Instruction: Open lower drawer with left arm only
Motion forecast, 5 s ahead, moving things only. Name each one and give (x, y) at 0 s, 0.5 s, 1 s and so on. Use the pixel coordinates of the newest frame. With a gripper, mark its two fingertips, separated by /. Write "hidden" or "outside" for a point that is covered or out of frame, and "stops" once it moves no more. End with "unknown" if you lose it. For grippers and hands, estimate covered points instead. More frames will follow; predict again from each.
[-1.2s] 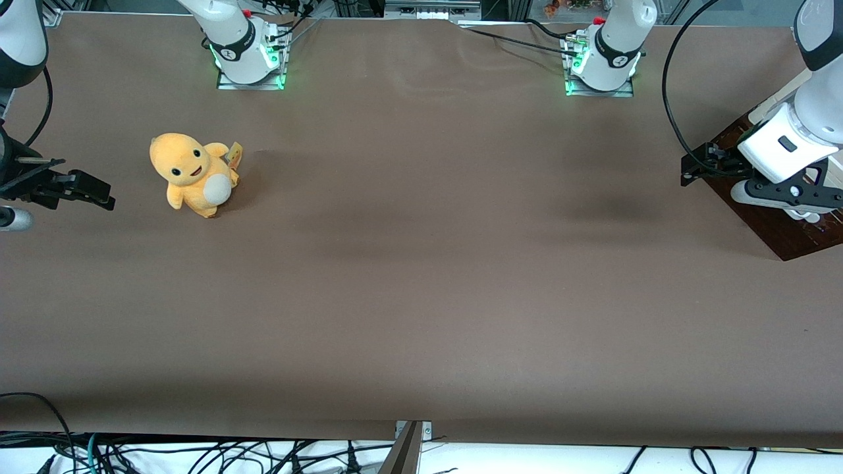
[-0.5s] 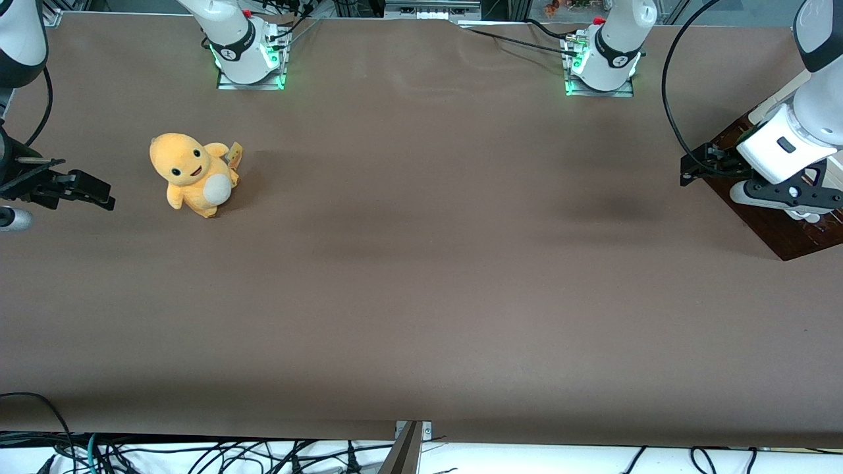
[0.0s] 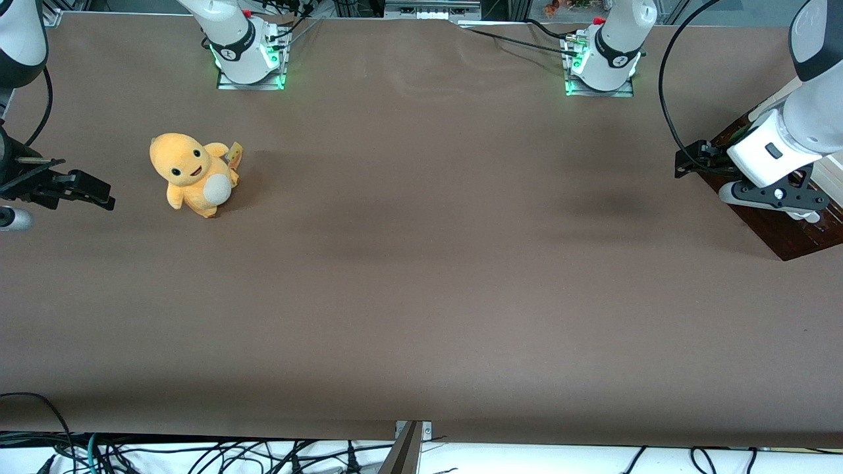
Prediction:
gripper: (677, 174)/(727, 181) (684, 179)/(733, 185) (714, 181)/(771, 183) (724, 185)/(781, 175) (709, 195)/(750, 175) (737, 193)/(773, 177) (756, 188)/(784, 176) (761, 191)/(784, 181) (770, 188)/(783, 182) (771, 188)/(779, 184) (761, 195)/(769, 191)

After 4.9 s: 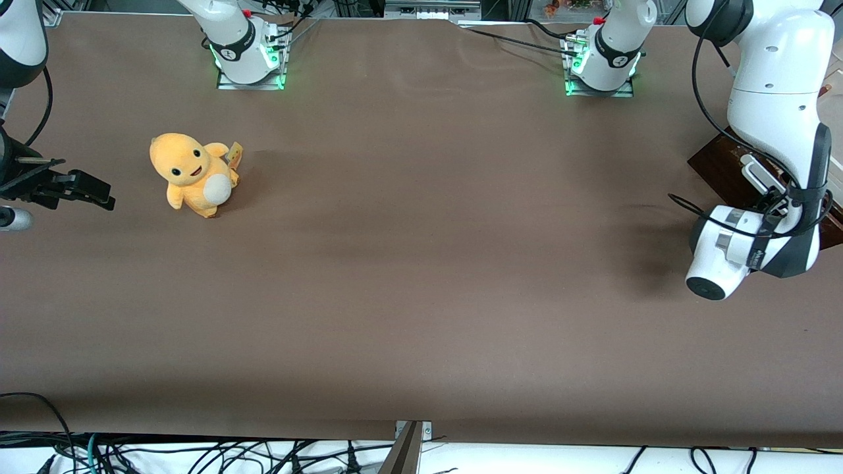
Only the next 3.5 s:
lower wooden drawer with white handle: (807, 169) (792, 178) (779, 185) stops
gripper: (767, 191)/(774, 188) (750, 201)/(758, 198) (737, 211)/(744, 208) (732, 213)/(749, 206) (716, 220)/(752, 205) (701, 221)/(745, 207) (686, 211)/(738, 199) (698, 196)/(746, 198)

